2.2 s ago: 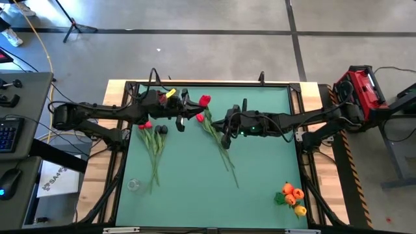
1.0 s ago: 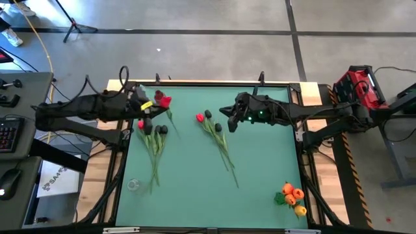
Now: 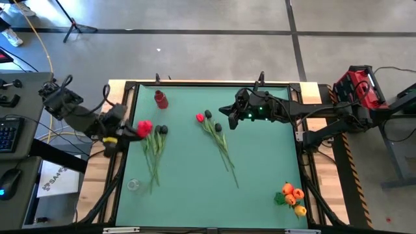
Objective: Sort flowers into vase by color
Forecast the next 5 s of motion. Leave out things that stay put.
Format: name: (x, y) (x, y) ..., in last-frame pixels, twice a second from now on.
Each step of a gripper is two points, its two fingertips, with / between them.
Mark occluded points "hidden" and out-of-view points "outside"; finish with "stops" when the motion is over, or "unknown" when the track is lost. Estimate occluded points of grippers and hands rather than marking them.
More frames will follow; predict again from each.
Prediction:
red tulip: (146, 145) (138, 154) (131, 162) (126, 162) (123, 160) (124, 162) (126, 165) (127, 170) (128, 174) stops
robot's left gripper: (144, 138)/(144, 138) (138, 144)/(138, 144) (130, 154)/(130, 154) (124, 154)/(124, 154) (121, 151)/(121, 151) (122, 154)/(122, 154) (125, 157)/(125, 157) (128, 156)/(128, 156) (127, 167)/(127, 167) (124, 172)/(124, 173) (122, 166)/(121, 170)
robot's right gripper: (219, 110)/(219, 110) (219, 109)/(219, 109) (220, 110)/(220, 110) (218, 111)/(218, 111) (218, 111)/(218, 111) (219, 111)/(219, 111) (219, 111)/(219, 111) (218, 112)/(218, 112) (218, 112)/(218, 112) (218, 113)/(218, 113) (219, 120)/(219, 120)

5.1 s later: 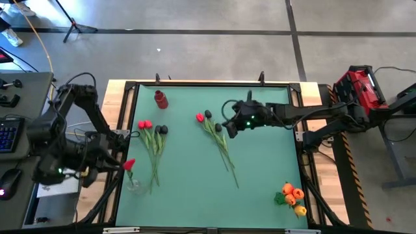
red tulip: (212, 136) (212, 136) (212, 136) (212, 136) (212, 136) (214, 137) (215, 139) (206, 135) (187, 114) (173, 105) (164, 109)
robot's left gripper: (120, 164)/(120, 168) (119, 148)/(118, 151) (125, 104)/(124, 106) (123, 93)/(123, 95) (124, 94)/(123, 97) (125, 98)/(125, 100) (129, 104)/(128, 107) (129, 104)/(129, 106) (130, 105)/(130, 107) (134, 107)/(134, 110) (146, 112)/(149, 120)
robot's right gripper: (222, 124)/(222, 124) (213, 133)/(213, 133) (208, 126)/(208, 126) (203, 126)/(206, 123) (203, 122)/(206, 119) (204, 125)/(207, 121) (207, 127)/(209, 124) (202, 128)/(202, 128) (172, 107)/(172, 107) (163, 92)/(163, 92) (160, 100)/(160, 100)

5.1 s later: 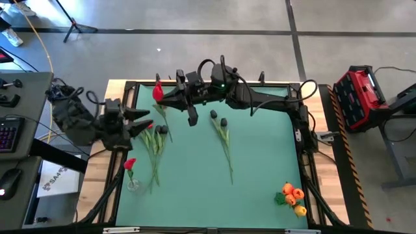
red tulip: (162, 110) (162, 110) (161, 111) (151, 107) (134, 109) (128, 119) (120, 119) (106, 130) (95, 143) (103, 164) (119, 156)
robot's left gripper: (151, 112)/(154, 120) (168, 118)/(171, 125) (165, 115)/(165, 116) (156, 109)/(156, 109) (137, 118)/(137, 118) (138, 130)/(138, 130) (132, 127)/(132, 127) (111, 139)/(111, 139) (102, 151)/(102, 151) (106, 169)/(106, 169) (122, 165)/(122, 165)
robot's right gripper: (159, 102)/(159, 102) (160, 106)/(160, 106) (160, 108)/(160, 108) (166, 103)/(165, 99) (176, 110)/(176, 106) (179, 114)/(180, 110) (179, 115)/(181, 111) (179, 115)/(182, 112) (178, 116)/(181, 112) (177, 128)/(180, 124) (184, 148)/(187, 143)

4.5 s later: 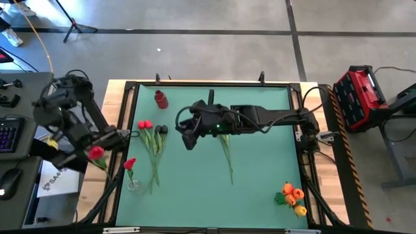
red tulip: (103, 164) (119, 156) (103, 174) (108, 176) (114, 179) (120, 180) (128, 181) (131, 181) stops
robot's left gripper: (106, 169)/(106, 169) (122, 165)/(122, 165) (110, 178)/(110, 178) (106, 188)/(106, 188) (115, 182)/(115, 182) (124, 180)/(124, 181) (127, 179)/(125, 184) (125, 171)/(122, 178) (115, 165)/(110, 171) (120, 125)/(117, 129) (120, 133)/(117, 137)
robot's right gripper: (177, 128)/(180, 124) (184, 148)/(187, 143) (187, 153)/(190, 149) (183, 151)/(187, 147) (183, 151)/(187, 147) (182, 150)/(186, 145) (182, 147)/(186, 143) (193, 145)/(198, 142) (200, 150)/(204, 146) (213, 156)/(217, 152) (201, 153)/(204, 149)

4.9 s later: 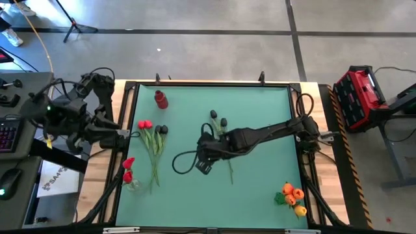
robot's left gripper: (119, 128)/(116, 132) (131, 160)/(129, 164) (152, 130)/(153, 132) (161, 122)/(163, 124) (176, 120)/(178, 123) (177, 116)/(179, 119) (166, 119)/(169, 121) (153, 123)/(157, 124) (149, 133)/(152, 133) (150, 127)/(154, 127) (149, 128)/(153, 128)
robot's right gripper: (203, 155)/(206, 151) (191, 148)/(194, 144) (198, 149)/(201, 145) (209, 153)/(212, 148) (225, 135)/(228, 130) (239, 134)/(242, 130) (238, 130)/(239, 127) (237, 115)/(240, 113) (237, 116)/(239, 114) (243, 115)/(244, 113) (243, 116)/(244, 114)

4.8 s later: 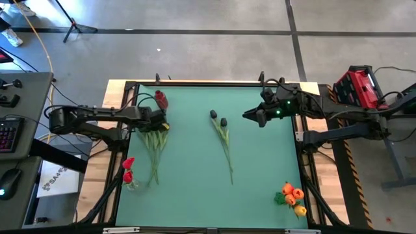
red tulip: (131, 182) (131, 182) (131, 182) (131, 182) (131, 182) (131, 182) (131, 182) (131, 182) (127, 184) (120, 179) (122, 169)
red tulip: (153, 144) (157, 139) (161, 129) (161, 117) (155, 122) (133, 133) (121, 153) (120, 166) (122, 172) (124, 175) (127, 176)
robot's left gripper: (150, 128)/(154, 127) (153, 127)/(154, 127) (163, 115)/(163, 115) (167, 97)/(167, 97) (160, 110)/(160, 110) (137, 126)/(137, 126) (116, 147)/(116, 147) (124, 165)/(124, 165) (121, 172)/(121, 172) (123, 174)/(123, 174) (124, 176)/(124, 176)
robot's right gripper: (243, 116)/(244, 114) (243, 116)/(244, 114) (243, 117)/(245, 115) (244, 121)/(245, 119) (245, 131)/(247, 129) (237, 134)/(240, 132) (224, 140)/(227, 139) stops

